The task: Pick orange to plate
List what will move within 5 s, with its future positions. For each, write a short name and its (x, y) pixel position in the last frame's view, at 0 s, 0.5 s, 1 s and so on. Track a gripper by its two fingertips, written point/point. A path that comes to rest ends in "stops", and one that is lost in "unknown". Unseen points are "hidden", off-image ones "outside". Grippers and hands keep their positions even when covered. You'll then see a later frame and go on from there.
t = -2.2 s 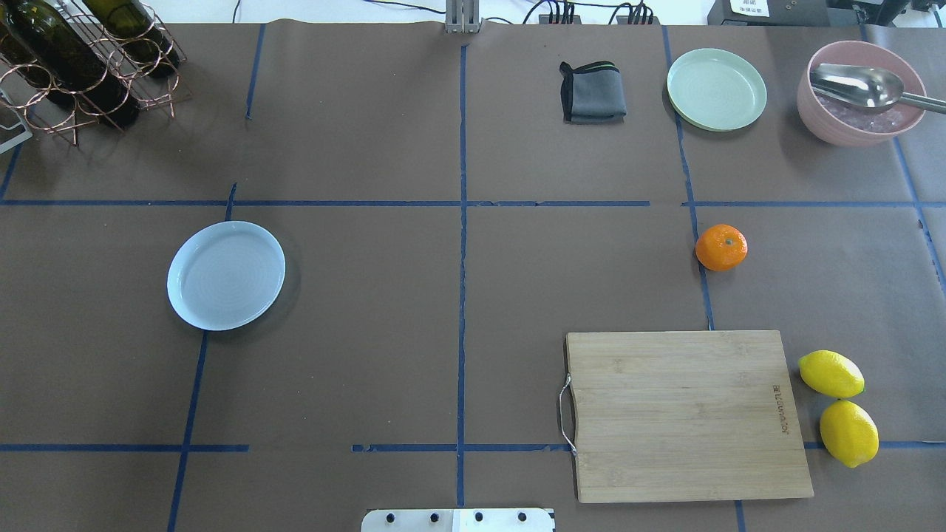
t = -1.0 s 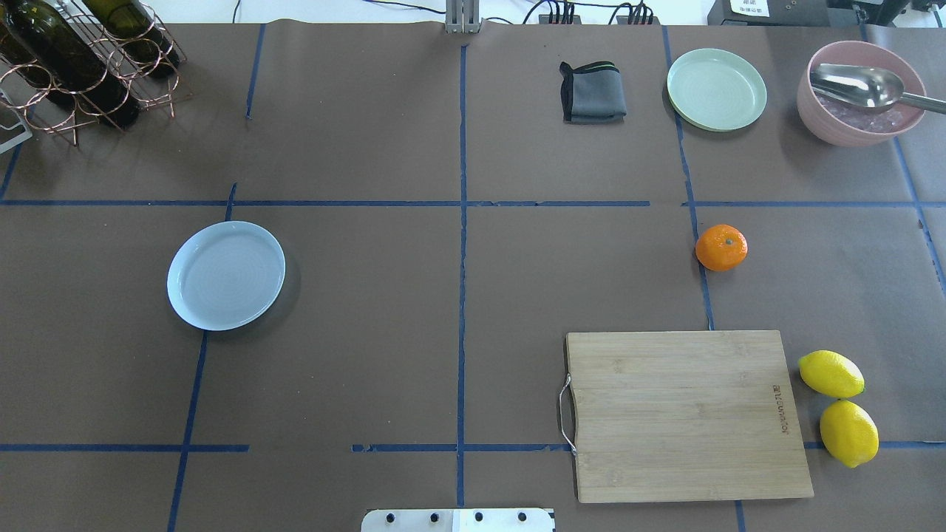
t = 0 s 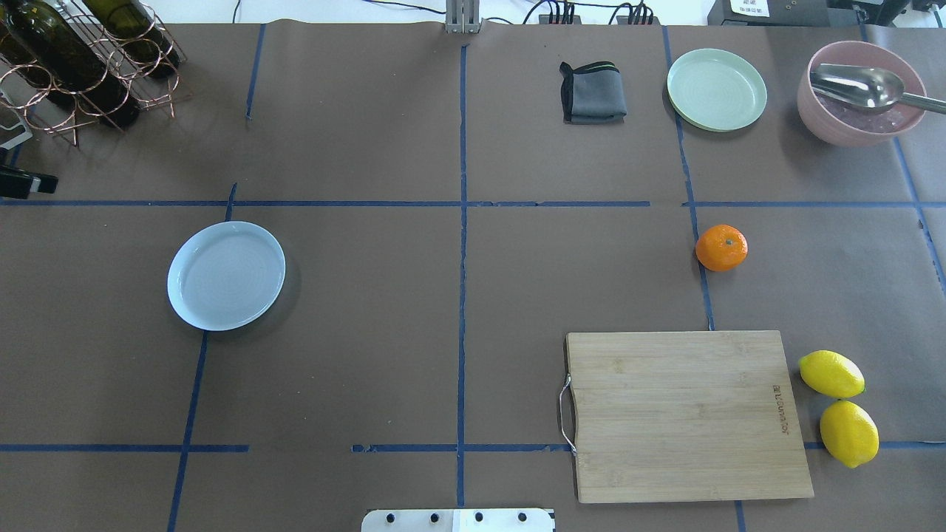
light blue plate: (226, 275) (226, 275) (226, 275) (232, 279) (238, 283) (395, 247) (456, 255) stops
robot's left gripper: (19, 161)/(64, 189) (115, 245)/(165, 251) (157, 286)/(197, 284) (181, 288)/(185, 288) (214, 276)/(215, 276) (351, 248)/(353, 247) (411, 263)/(413, 263) (386, 255)/(422, 254) (238, 176)/(294, 198) outside/(28, 135) outside

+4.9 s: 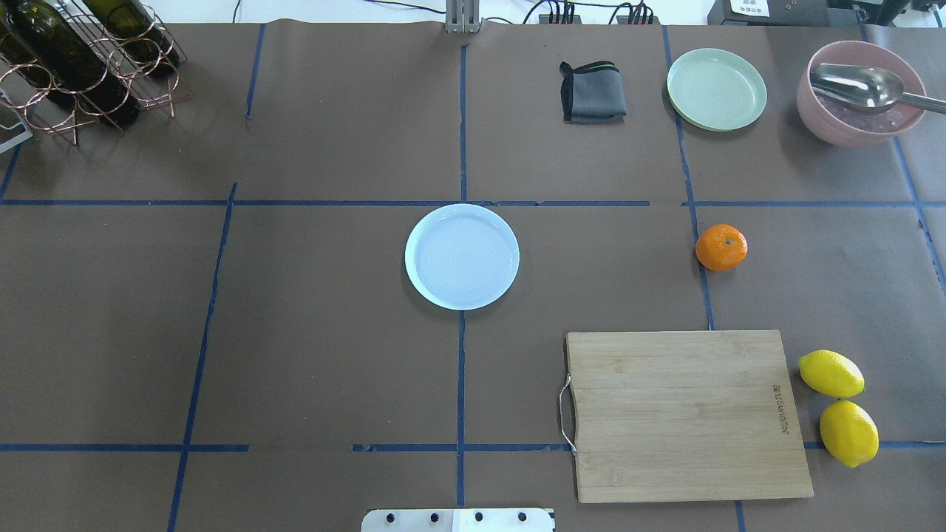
orange: (721, 247) (721, 247) (721, 247) (721, 247) (721, 247) (721, 247) (709, 241) (626, 229) (520, 227) (464, 239) (461, 248)
robot's right gripper: outside outside (895, 209)/(942, 196) (749, 221)/(801, 212) (702, 235)/(753, 225) (698, 251)/(748, 240) (691, 248)/(732, 239) (613, 230)/(653, 225) (479, 218)/(521, 219) (443, 240)/(484, 242) (437, 250)/(485, 252)

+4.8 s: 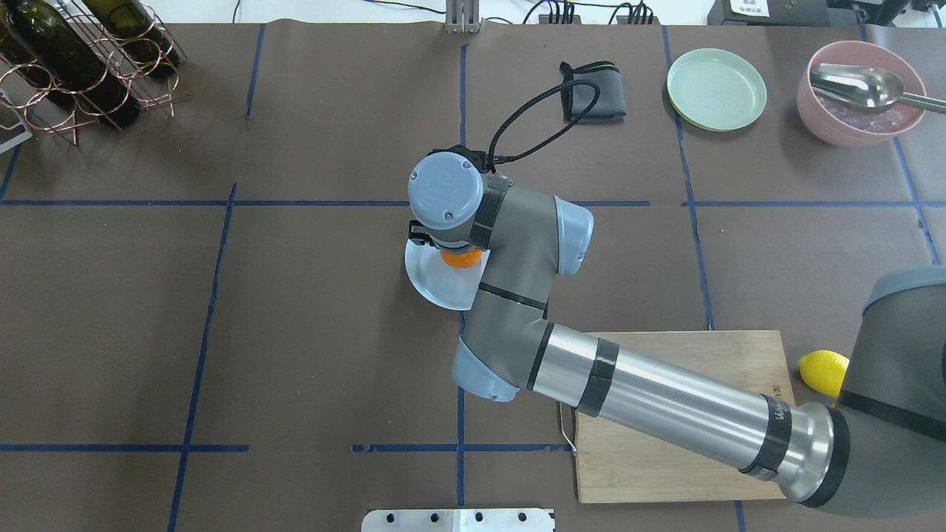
robot's right gripper: (441, 248)/(482, 250) (434, 236)/(487, 239) (505, 177)/(561, 176) (671, 159)/(724, 143) (838, 170)/(887, 145) outside outside stops

